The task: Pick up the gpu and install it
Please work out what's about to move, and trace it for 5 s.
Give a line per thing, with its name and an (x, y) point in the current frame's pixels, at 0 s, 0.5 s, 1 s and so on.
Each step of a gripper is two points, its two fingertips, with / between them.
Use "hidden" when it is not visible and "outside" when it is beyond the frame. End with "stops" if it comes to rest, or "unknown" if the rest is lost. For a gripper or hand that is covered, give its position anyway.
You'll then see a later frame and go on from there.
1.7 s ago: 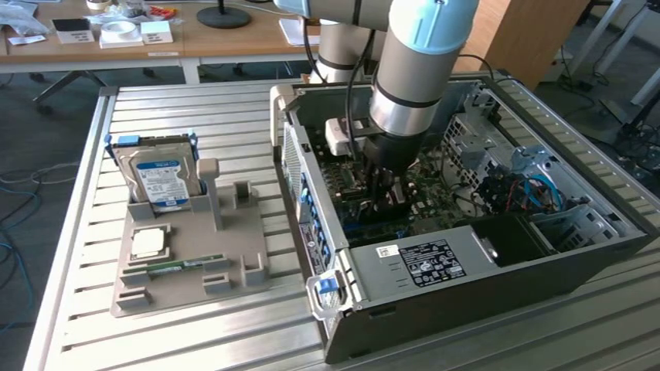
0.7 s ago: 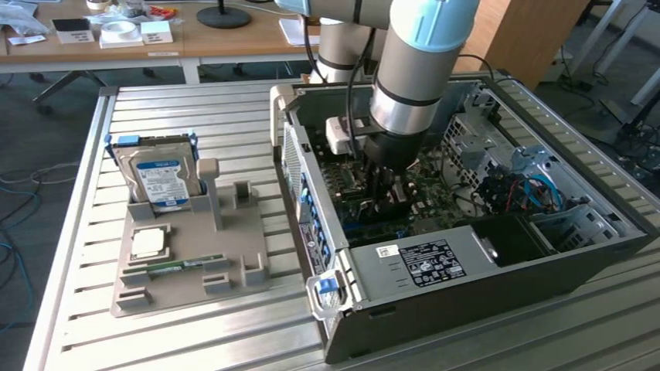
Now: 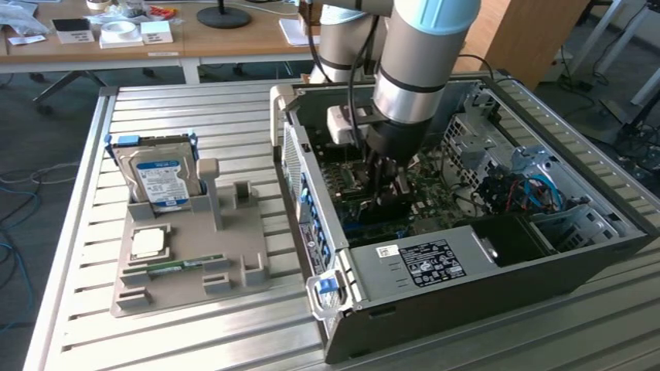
gripper: (371, 192)/(377, 207) (373, 187)/(379, 202) (374, 182)/(381, 197) (375, 178)/(382, 193) (377, 174)/(384, 189) (378, 170)/(385, 185) (379, 166)/(386, 181) stops

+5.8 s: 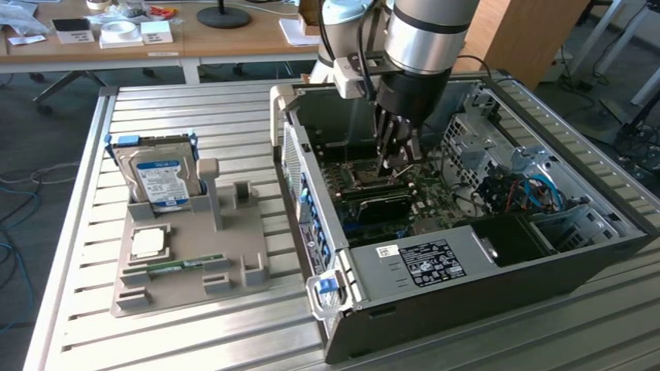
gripper: (383, 172)/(383, 173) (383, 172)/(383, 173) (382, 174)/(382, 174) (381, 178)/(381, 179) (379, 181)/(379, 181) (378, 184)/(378, 185) (378, 188)/(378, 188) stops

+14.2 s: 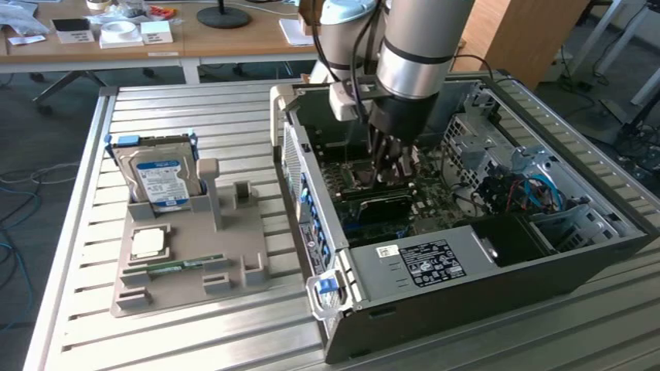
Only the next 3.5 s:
gripper: (377, 185)/(377, 185) (379, 181)/(379, 181) (380, 176)/(380, 176) (382, 170)/(382, 170) (383, 164)/(384, 165) stops

